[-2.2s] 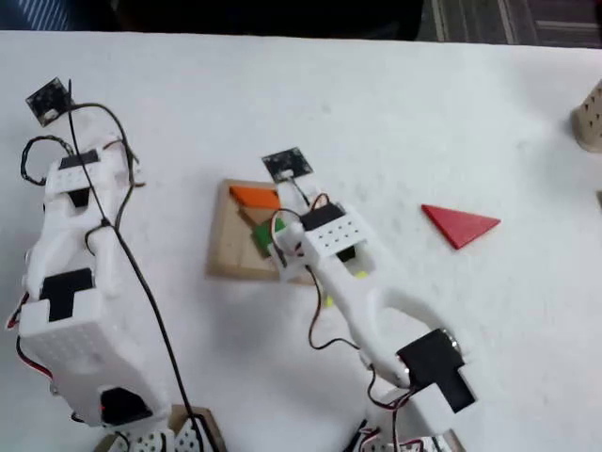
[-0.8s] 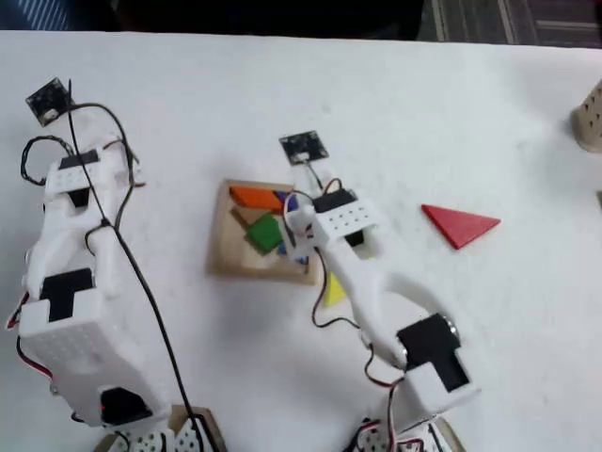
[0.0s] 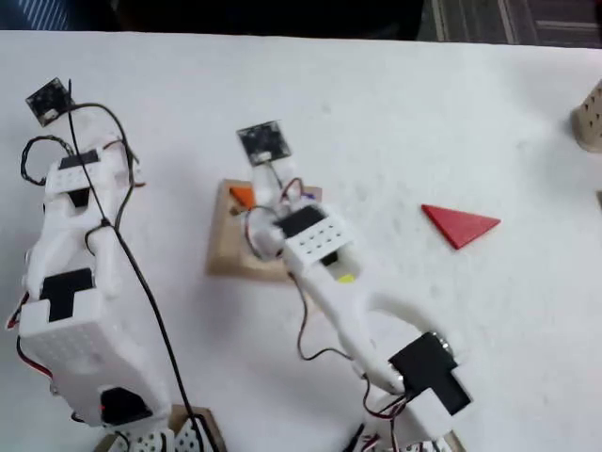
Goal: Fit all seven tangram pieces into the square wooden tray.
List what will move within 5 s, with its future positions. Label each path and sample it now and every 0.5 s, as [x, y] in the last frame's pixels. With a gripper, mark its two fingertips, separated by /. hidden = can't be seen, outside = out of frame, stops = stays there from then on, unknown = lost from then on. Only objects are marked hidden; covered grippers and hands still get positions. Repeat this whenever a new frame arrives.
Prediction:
green square piece: [267, 234] hidden hidden hidden hidden [283, 227] [283, 227] [283, 227] hidden hidden hidden
right gripper: [275, 239]/[286, 234] [264, 245]/[274, 239] [271, 242]/[281, 236] [267, 252]/[278, 245] [280, 242]/[291, 236] [281, 230]/[291, 224] [286, 223]/[296, 218] [295, 224]/[305, 218] [292, 232]/[302, 226] [289, 239]/[299, 234] [284, 241]/[294, 236]

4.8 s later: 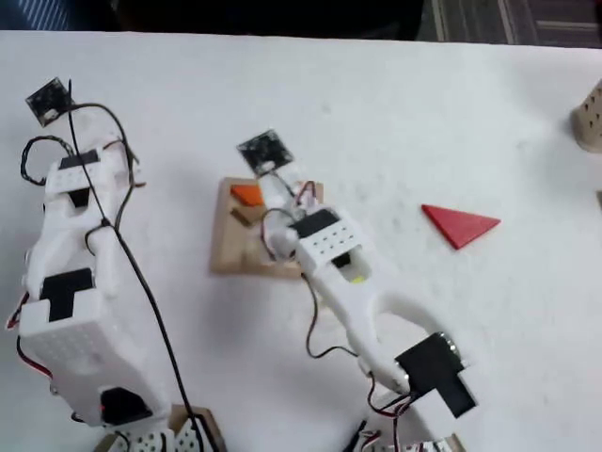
small brown triangle: [251, 215] [251, 215] [251, 215] hidden [251, 215] hidden [271, 214] stops
left gripper: [122, 181]/[111, 186] [122, 181]/[111, 186] [122, 181]/[111, 186] [122, 181]/[111, 186] [122, 181]/[111, 186] [122, 181]/[111, 186] [122, 181]/[111, 186] [122, 181]/[111, 186] [123, 182]/[112, 186] [134, 189]/[122, 192] [156, 232]/[144, 231]
right gripper: [287, 244]/[297, 238] [280, 238]/[290, 232] [272, 232]/[283, 226] [253, 235]/[263, 229] [277, 222]/[288, 217] [262, 227]/[272, 221] [278, 221]/[288, 215] [288, 226]/[298, 220] [322, 234]/[333, 230] [355, 250]/[366, 247] [355, 253]/[366, 251]

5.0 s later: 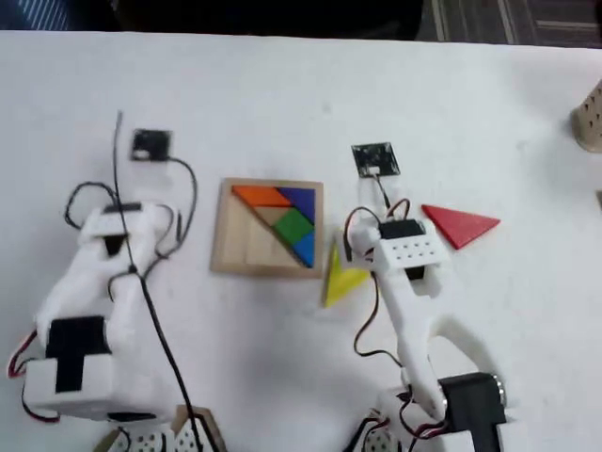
large yellow triangle: [345, 268] [346, 270] [350, 273] [352, 275] [352, 276] [353, 276] [355, 273] [357, 268] [356, 261] [357, 258] [360, 257]
right gripper: [355, 253]/[366, 251] [343, 257]/[354, 255] [342, 262]/[354, 261] [344, 266]/[357, 265] [343, 267]/[355, 267] [342, 268]/[354, 269] [343, 268]/[355, 267] [345, 268]/[357, 265] [343, 261]/[356, 257] [343, 255]/[355, 250] [344, 251]/[356, 247]

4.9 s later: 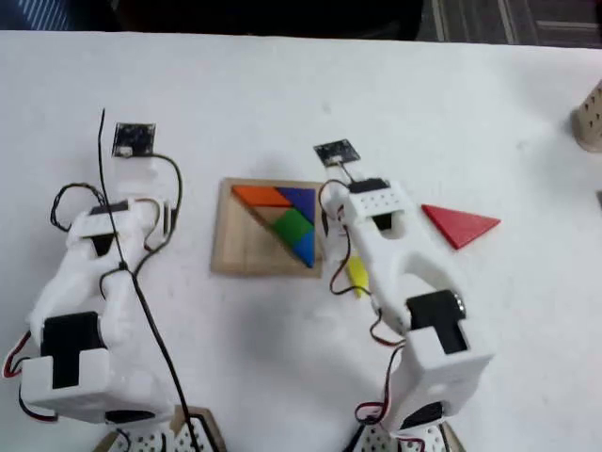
large yellow triangle: [359, 257] [363, 258] [366, 261] [367, 266] [369, 266] [369, 267] [370, 272] [369, 294] [368, 300] [365, 310] [362, 318]
right gripper: [342, 251]/[355, 248] [350, 250]/[362, 246] [356, 254]/[368, 250] [358, 264]/[370, 261] [355, 266]/[367, 264] [354, 266]/[367, 264] [358, 263]/[371, 262] [362, 257]/[374, 256] [352, 281]/[365, 280] [349, 299]/[361, 297] [353, 290]/[365, 287]

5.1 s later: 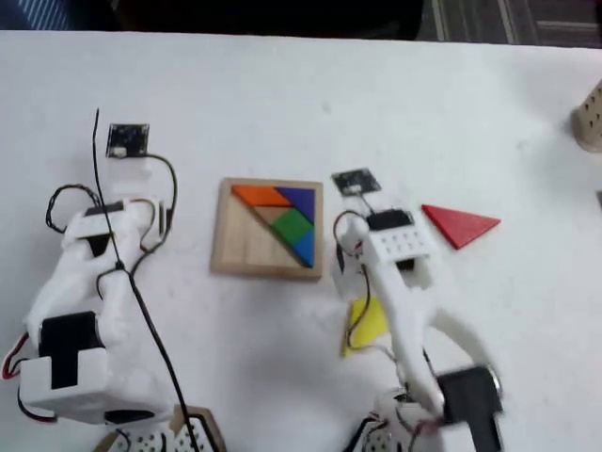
large yellow triangle: [362, 319] [362, 319] [359, 302] [355, 292] [352, 286] [351, 278] [350, 267] [350, 261] stops
right gripper: [354, 288]/[366, 285] [371, 335]/[381, 329] [369, 326]/[380, 320] [368, 317]/[379, 312] [367, 308]/[378, 304] [371, 297]/[383, 294] [378, 285]/[390, 283] [385, 273]/[397, 273] [367, 265]/[379, 265] [344, 257]/[356, 256] [340, 253]/[354, 254]

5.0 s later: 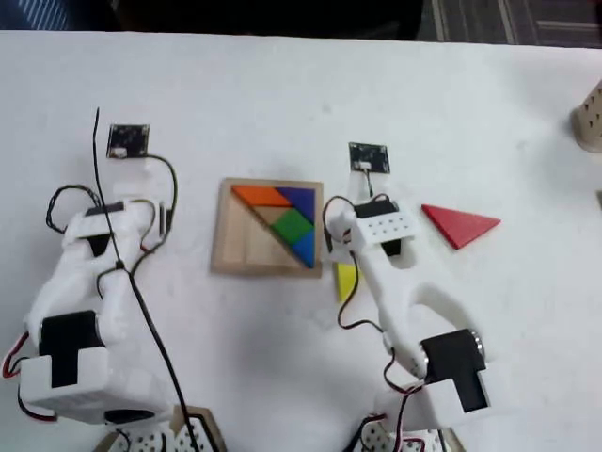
large yellow triangle: [350, 261] [351, 258] [353, 257] [358, 256] [363, 254] [371, 253] [394, 251] [420, 248] [444, 250] [453, 251] [417, 237]
right gripper: [340, 253]/[354, 254] [336, 259]/[359, 260] [330, 256]/[368, 257] [340, 253]/[373, 254] [350, 250]/[378, 251] [359, 249]/[386, 250] [381, 246]/[408, 249] [406, 244]/[432, 249] [426, 251]/[453, 257] [434, 253]/[460, 260] [397, 241]/[424, 243]

